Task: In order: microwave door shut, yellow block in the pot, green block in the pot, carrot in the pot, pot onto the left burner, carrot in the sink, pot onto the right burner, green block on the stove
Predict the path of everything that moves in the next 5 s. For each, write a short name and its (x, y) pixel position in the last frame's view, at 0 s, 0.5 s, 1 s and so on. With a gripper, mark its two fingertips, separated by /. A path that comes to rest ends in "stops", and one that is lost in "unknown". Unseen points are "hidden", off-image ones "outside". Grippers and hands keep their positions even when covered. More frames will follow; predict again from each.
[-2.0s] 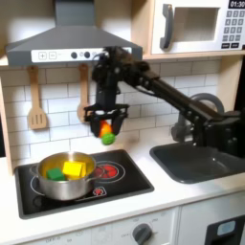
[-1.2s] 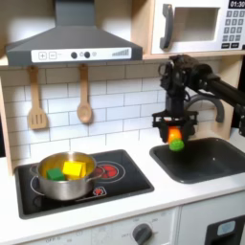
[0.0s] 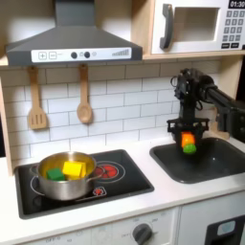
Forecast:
orange toy carrot: (188, 142) (187, 161) (187, 173) stops
silver pot: (67, 176) (67, 176) (67, 176) (67, 176) (67, 176) (67, 176) (67, 176) (67, 176) (67, 176) (67, 176) (72, 175)
green block: (56, 178) (56, 178) (56, 178) (56, 178) (56, 178) (56, 178) (56, 178) (56, 178) (56, 178) (56, 178) (62, 176)
yellow block: (74, 171) (74, 171) (74, 171) (74, 171) (74, 171) (74, 171) (74, 171) (74, 171) (75, 171) (75, 171) (80, 170)
gripper: (179, 145)/(193, 144) (171, 142)/(189, 142) (150, 140)/(170, 139) (119, 140)/(138, 138) (95, 144)/(116, 142) (72, 152)/(94, 149) (62, 161)/(84, 158) (62, 169)/(83, 165) (63, 172)/(84, 167) (64, 177)/(85, 172) (67, 177)/(88, 172)

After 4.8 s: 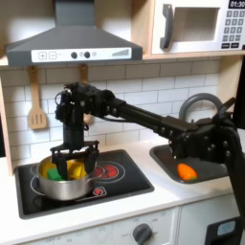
silver pot: (67, 176) (80, 174) (94, 172) (108, 171) (122, 170) (126, 169) (129, 169) stops
green block: (57, 178) (70, 175) (84, 172) (98, 171) (111, 171) (115, 170) (118, 170) (119, 170) stops
yellow block: (75, 171) (88, 169) (101, 167) (115, 166) (128, 165) (130, 165) (132, 164) stops
gripper: (65, 177)/(85, 172) (77, 174)/(98, 169) (92, 171)/(112, 167) (107, 168)/(126, 165) (120, 167)/(140, 163) (127, 164)/(146, 161) (126, 162)/(145, 159) (121, 160)/(140, 157) (112, 168)/(132, 164) (111, 170)/(130, 166) (109, 172)/(128, 169)

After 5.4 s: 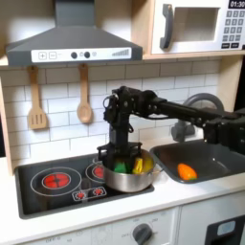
green block: (120, 170) (119, 169) (110, 164) (102, 159) (93, 155) (79, 165) (73, 178) (72, 187) stops
gripper: (111, 173)/(124, 171) (113, 174)/(122, 173) (114, 160)/(123, 158) (106, 149)/(116, 148) (86, 153)/(97, 151) (71, 164)/(81, 161) (66, 177)/(77, 174) (61, 183)/(76, 179) (61, 181)/(82, 175) (77, 163)/(97, 159) (98, 148)/(118, 145)

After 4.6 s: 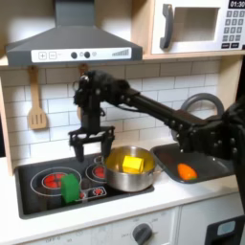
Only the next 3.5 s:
silver pot: (129, 169) (129, 169) (129, 169) (129, 169) (128, 167) (126, 164) (122, 158) (118, 152)
yellow block: (133, 165) (133, 165) (133, 165) (134, 165) (131, 164) (128, 161) (121, 156) (115, 152)
gripper: (82, 158)/(102, 154) (103, 149)/(122, 146) (119, 161)/(139, 158) (123, 170)/(143, 167) (116, 169)/(136, 166) (108, 166)/(127, 162) (105, 162)/(124, 159) (101, 158)/(118, 155)

